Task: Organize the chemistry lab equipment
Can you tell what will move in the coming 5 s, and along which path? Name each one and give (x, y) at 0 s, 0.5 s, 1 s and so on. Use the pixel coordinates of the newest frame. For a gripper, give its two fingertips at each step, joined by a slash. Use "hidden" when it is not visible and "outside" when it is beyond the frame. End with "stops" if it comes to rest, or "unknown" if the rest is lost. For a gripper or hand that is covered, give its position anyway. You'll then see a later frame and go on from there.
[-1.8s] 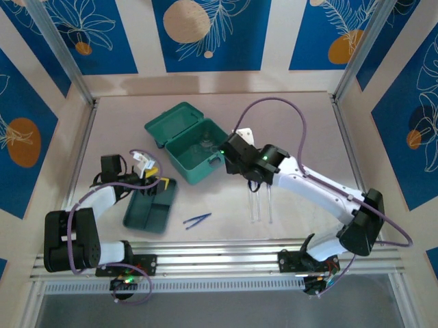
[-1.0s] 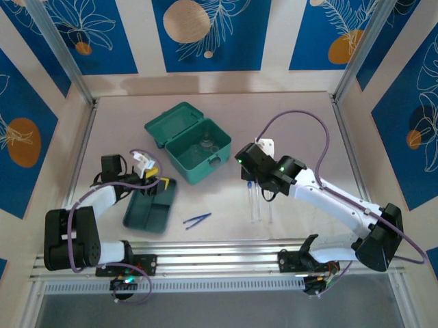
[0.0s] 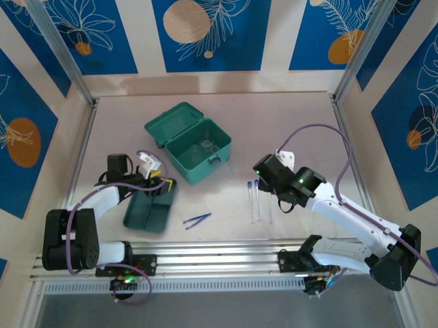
robot's left gripper: (161, 172)/(172, 182) (171, 171)/(180, 185) (183, 188)/(188, 205) (188, 202)/(192, 219) (192, 213)/(195, 229) (194, 214)/(197, 229) (194, 214)/(196, 227) (194, 215)/(196, 224) (195, 215)/(196, 221) (196, 217)/(196, 219) (197, 214)/(197, 214)
robot's right gripper: (267, 178)/(287, 181) (272, 185)/(291, 187) (276, 190)/(295, 193) (275, 195)/(294, 198) stops

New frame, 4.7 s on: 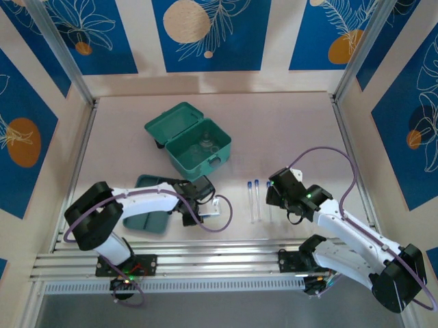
blue tweezers: (197, 219) hidden hidden hidden hidden (142, 195) (142, 196) (142, 199) stops
robot's left gripper: (196, 216)/(196, 217) (196, 210)/(196, 211) (190, 200)/(190, 202) (177, 191)/(179, 194) (148, 187)/(151, 190) (138, 196)/(141, 198) (139, 198)/(142, 200) (138, 198)/(143, 201) (138, 197)/(144, 201) (145, 185)/(152, 191) (177, 191)/(182, 200)
robot's right gripper: (274, 195)/(292, 198) (274, 195)/(292, 198) (274, 195)/(292, 198) (274, 194)/(292, 197) (274, 194)/(293, 197) (274, 194)/(293, 197) (274, 194)/(293, 197) (274, 194)/(293, 197) (274, 194)/(293, 197) (269, 192)/(285, 194) (266, 186)/(276, 187)

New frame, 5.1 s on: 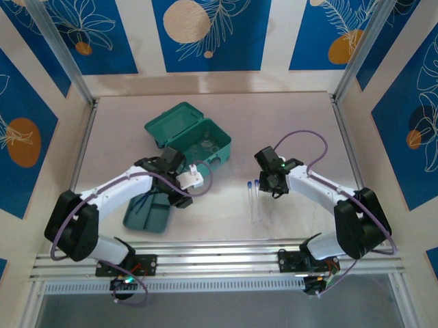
test tube with blue cap: (270, 202) (270, 202) (268, 202) (266, 200) (264, 196) (263, 191) (255, 186) (245, 183) (239, 178) (235, 173) (233, 171)
robot's left gripper: (185, 193)/(189, 202) (206, 201)/(209, 210) (212, 203)/(215, 213) (211, 200)/(214, 211) (212, 197)/(215, 209) (221, 189)/(225, 200) (227, 191)/(229, 201) (226, 183)/(228, 191) stops
robot's right gripper: (267, 185)/(276, 186) (266, 185)/(273, 186) (265, 187)/(271, 188) (265, 187)/(269, 187) (267, 178)/(271, 179) (268, 171)/(272, 172) (259, 168)/(263, 169) (251, 166)/(255, 167) (248, 163)/(252, 165) (247, 156)/(251, 159) (243, 154)/(247, 156)

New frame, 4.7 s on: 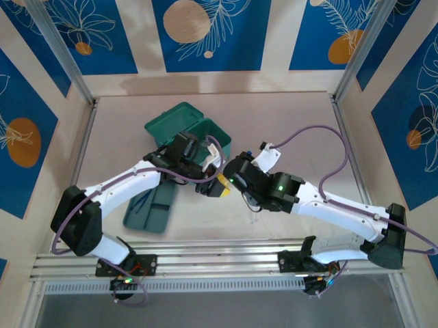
test tube with blue cap: (234, 172) (232, 171) (231, 171) (229, 171) (229, 171) (229, 172) (229, 172) (229, 172) (234, 171) (239, 162) (236, 152)
robot's left gripper: (227, 185)/(229, 192) (227, 186)/(228, 189) (226, 187)/(226, 188) (221, 185)/(222, 187) (220, 186)/(221, 188) (220, 186)/(221, 188) (220, 186)/(221, 188) (219, 187)/(220, 189) (214, 180)/(218, 188) (203, 185)/(207, 194) (199, 193)/(203, 202)
robot's right gripper: (245, 155)/(248, 157) (243, 155)/(247, 157) (244, 155)/(250, 159) (257, 149)/(270, 159) (240, 158)/(251, 166) (232, 160)/(239, 165) (232, 160)/(236, 162) (232, 161)/(235, 162) (238, 160)/(241, 161) (244, 150)/(248, 151) (240, 139)/(244, 140)

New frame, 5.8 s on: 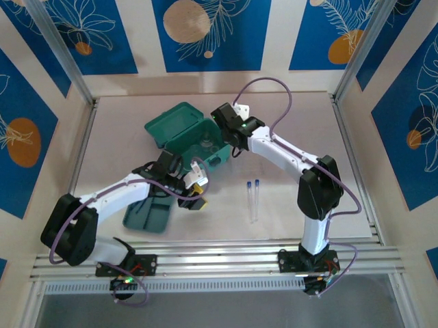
test tube with blue cap: (234, 146) (235, 147) (237, 148) (237, 151) stops
robot's right gripper: (236, 132)/(239, 133) (236, 133)/(240, 133) (239, 136)/(242, 136) (239, 141)/(242, 142) (239, 144)/(246, 146) (237, 136)/(249, 138) (260, 149)/(269, 152) (262, 181)/(268, 183) (259, 184)/(264, 186) (257, 182)/(262, 184) (248, 179)/(257, 181)

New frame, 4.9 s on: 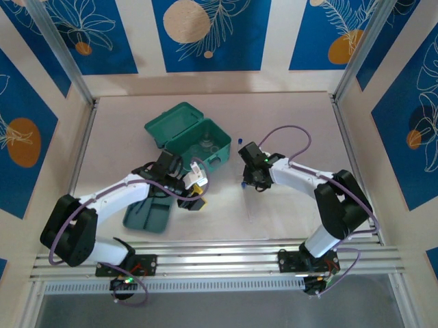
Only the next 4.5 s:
test tube with blue cap: (254, 200) (253, 200) (252, 200) (256, 196) (264, 191) (244, 189) (230, 181) (222, 178) (221, 176) (221, 174)
robot's left gripper: (203, 195)/(206, 204) (203, 195)/(206, 204) (203, 195)/(206, 204) (203, 194)/(206, 204) (203, 194)/(206, 203) (211, 181)/(214, 190) (216, 182)/(218, 190) (216, 183)/(219, 190) (217, 183)/(218, 189) (217, 185)/(217, 185)
robot's right gripper: (250, 179)/(258, 180) (247, 183)/(255, 184) (252, 184)/(258, 185) (256, 184)/(260, 185) (266, 175)/(270, 176) (248, 170)/(251, 171) (234, 163)/(237, 165) (229, 159)/(232, 160) stops

